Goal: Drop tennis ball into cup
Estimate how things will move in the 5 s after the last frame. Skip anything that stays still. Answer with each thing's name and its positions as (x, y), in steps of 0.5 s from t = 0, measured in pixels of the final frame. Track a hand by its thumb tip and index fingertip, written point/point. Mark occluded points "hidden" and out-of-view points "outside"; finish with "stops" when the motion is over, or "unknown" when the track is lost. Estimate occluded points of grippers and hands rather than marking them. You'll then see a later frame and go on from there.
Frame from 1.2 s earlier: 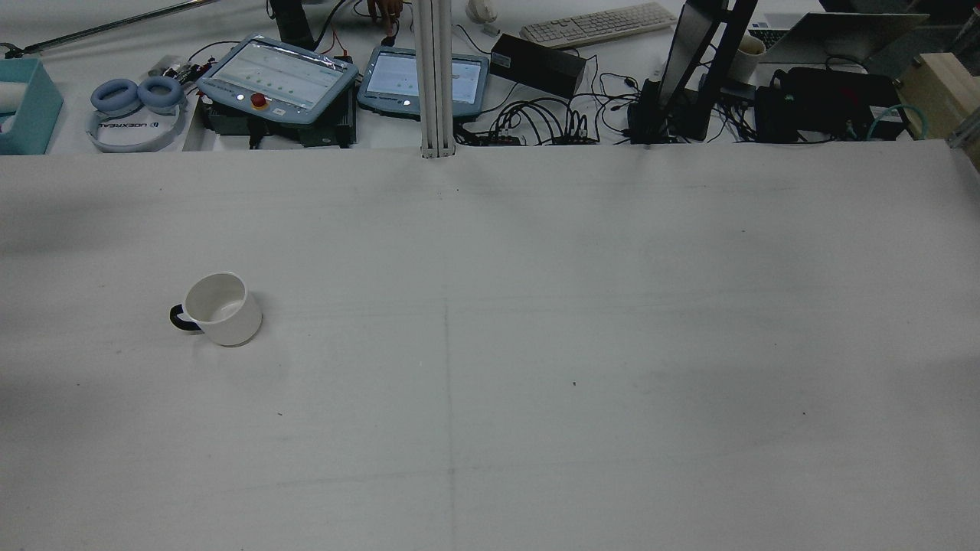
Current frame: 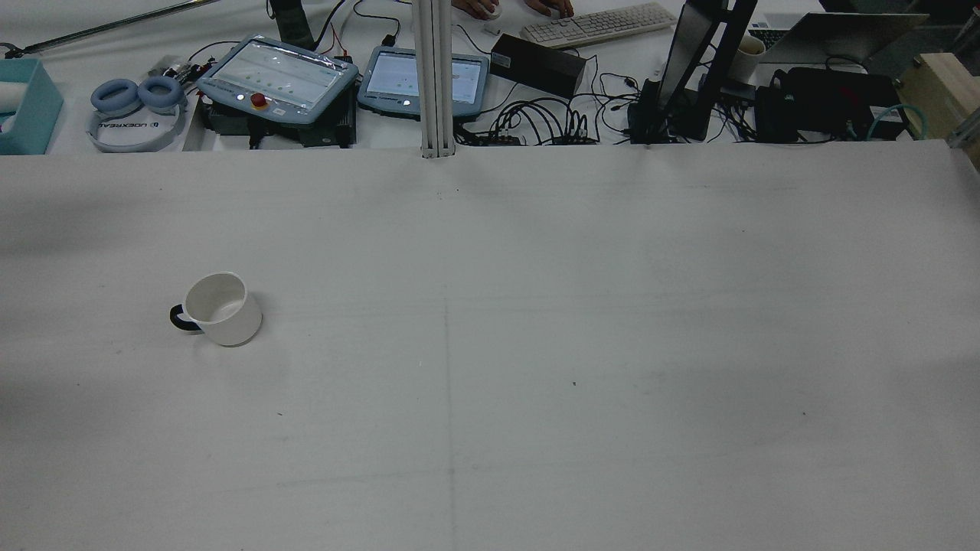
yellow tennis ball: hidden hidden hidden (12, 138) (51, 174) (110, 216) (138, 229) (160, 238) (178, 249) (202, 258) (187, 251)
black and white robot hand: outside outside outside (49, 181)/(59, 134) (99, 218)/(111, 173) (151, 256)/(167, 214) (177, 267)/(195, 225) (197, 274)/(218, 234) (215, 285)/(235, 245) (236, 294)/(255, 253) (222, 286)/(240, 246)
human hand on the left: (496, 11)/(493, 18) (496, 11)/(493, 18) (496, 11)/(493, 18) (496, 11)/(493, 19) (496, 11)/(492, 20) (496, 11)/(492, 20) (496, 11)/(492, 20) (496, 11)/(492, 20) (494, 11)/(490, 20) (447, 8)/(440, 18) (392, 17)/(381, 28)
human hand on the right: (548, 12)/(565, 17) (548, 12)/(564, 17) (547, 12)/(563, 17) (546, 10)/(561, 15) (549, 5)/(565, 11) (574, 8)/(591, 12) stops

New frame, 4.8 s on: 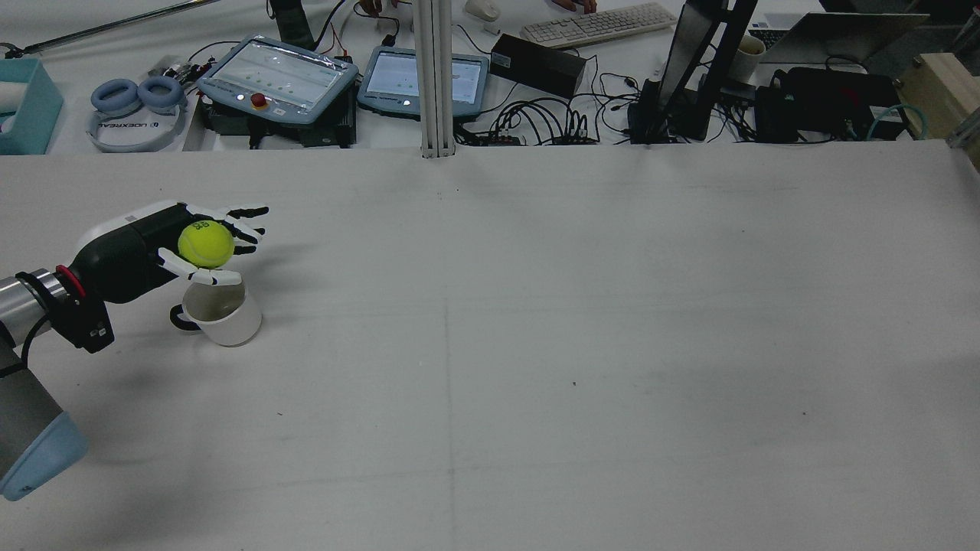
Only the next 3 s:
yellow tennis ball: (205, 243) (167, 260) (172, 259) (180, 262) (213, 296) (222, 306) (222, 306)
black and white robot hand: (240, 279)/(257, 240) (202, 294)/(221, 252) (207, 291)/(226, 251) (211, 289)/(232, 246) (213, 286)/(238, 218) (168, 197)/(182, 115) outside
human hand on the left: (386, 5)/(375, 15) (400, 31)/(387, 41) stops

